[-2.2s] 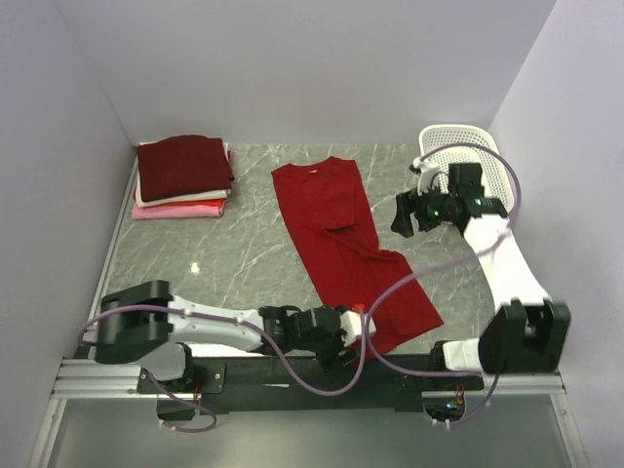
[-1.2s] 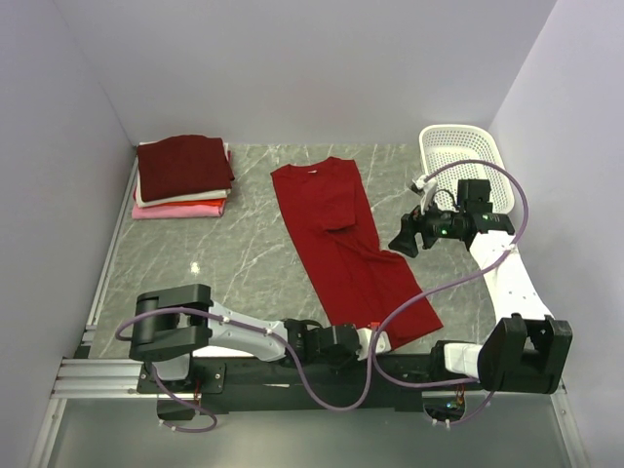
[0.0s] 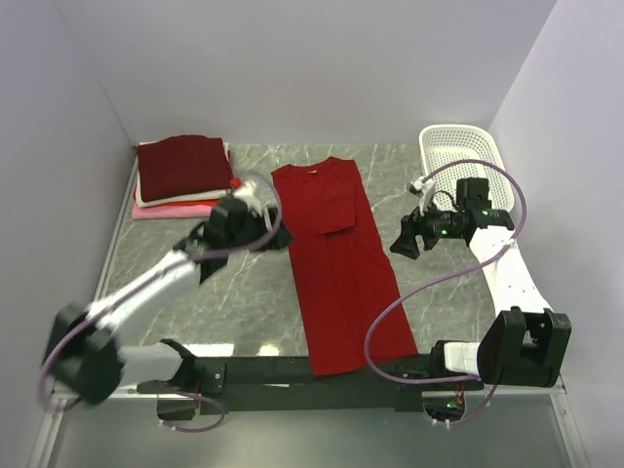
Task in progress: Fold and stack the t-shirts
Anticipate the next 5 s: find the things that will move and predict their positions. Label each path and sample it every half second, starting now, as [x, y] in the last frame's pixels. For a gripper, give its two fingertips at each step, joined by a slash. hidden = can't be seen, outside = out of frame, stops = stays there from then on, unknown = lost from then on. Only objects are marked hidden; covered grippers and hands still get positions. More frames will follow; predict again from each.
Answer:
red t-shirt: [341, 265] [341, 265] [339, 262] [329, 249] [329, 249] [329, 249] [329, 249] [329, 249] [329, 249] [329, 246] [328, 241]
robot's left gripper: [273, 239]/[293, 237] [273, 203]/[285, 196] [285, 194]/[285, 194] [281, 176]/[283, 175] [242, 165]/[266, 162] [267, 236]/[287, 263] [286, 292]/[292, 324] [296, 308]/[298, 338] [302, 321]/[301, 348] [300, 322]/[300, 335] [299, 330]/[299, 330]
robot's right gripper: [390, 248]/[404, 231] [390, 248]/[404, 232] [390, 250]/[403, 234] [390, 251]/[403, 236] [372, 268]/[379, 243] [364, 298]/[365, 269] [366, 313]/[362, 284] [366, 320]/[359, 291] [367, 344]/[355, 318] [362, 329]/[357, 310] [360, 321]/[360, 321]

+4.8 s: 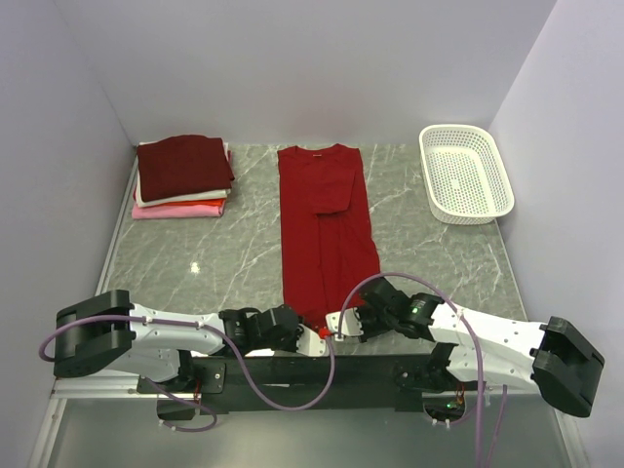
red t-shirt: [329, 244] [327, 236] [327, 217] [327, 207] [327, 205] [327, 205] [327, 205] [326, 205] [326, 204] [332, 236] [333, 237]
robot's left gripper: [299, 329]/[299, 330] [300, 313]/[300, 313] [294, 260]/[294, 260] [292, 206]/[292, 206] [290, 195]/[290, 195] [271, 159]/[287, 176] [294, 238]/[297, 260] [296, 241]/[298, 260] [293, 243]/[293, 247] [295, 264]/[295, 264] [302, 304]/[302, 304]
robot's right gripper: [361, 321]/[360, 319] [357, 307]/[357, 307] [361, 261]/[361, 261] [350, 203]/[350, 203] [346, 196]/[346, 196] [350, 178]/[363, 160] [364, 262]/[361, 237] [362, 261]/[359, 238] [359, 251]/[358, 241] [364, 267]/[364, 267] [375, 299]/[375, 299]

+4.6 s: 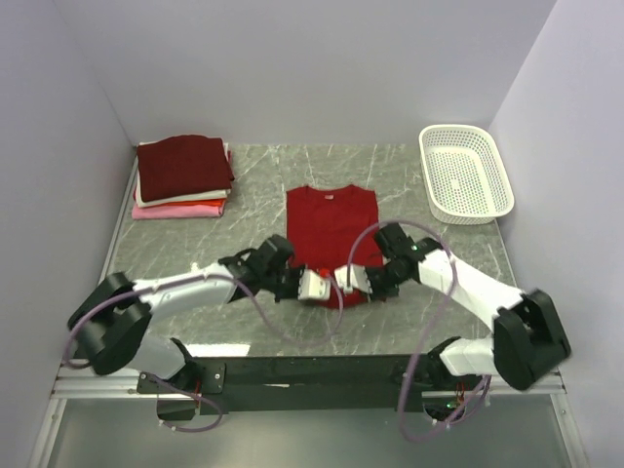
red t-shirt: [333, 245] [332, 234] [331, 223] [330, 209] [327, 203] [325, 201] [325, 201] [326, 201] [328, 203] [283, 188] [261, 184]
robot's left gripper: [305, 292]/[305, 292] [300, 285]/[300, 285] [299, 203]/[299, 203] [303, 176]/[303, 176] [282, 159]/[303, 174] [265, 164]/[292, 163] [277, 193]/[298, 183] [286, 191]/[300, 185] [300, 194]/[300, 194] [262, 166]/[262, 166] [243, 163]/[243, 163]
robot's right gripper: [369, 295]/[369, 295] [373, 275]/[373, 275] [359, 193]/[359, 193] [363, 178]/[363, 178] [360, 171]/[375, 156] [351, 206]/[364, 193] [357, 218]/[367, 207] [359, 216]/[369, 205] [364, 214]/[373, 203] stops

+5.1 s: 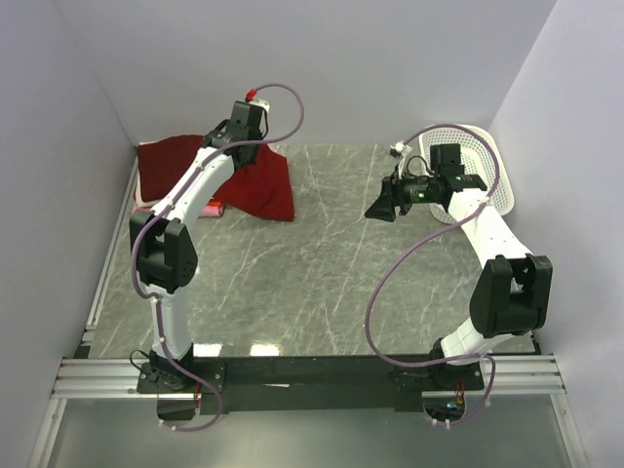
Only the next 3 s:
red t-shirt: [256, 183] [241, 168] [232, 156] [217, 149] [199, 152] [189, 158] [183, 161]
robot's left gripper: [241, 155]/[241, 155] [230, 133]/[231, 133] [220, 118]/[221, 119] [199, 112]/[200, 112] [170, 113]/[170, 113] [103, 157]/[132, 143] [130, 147]/[163, 135]
robot's right gripper: [366, 214]/[374, 204] [366, 214]/[374, 203] [366, 215]/[374, 204] [366, 215]/[374, 204] [366, 215]/[374, 204] [369, 216]/[377, 206] [383, 214]/[399, 199]

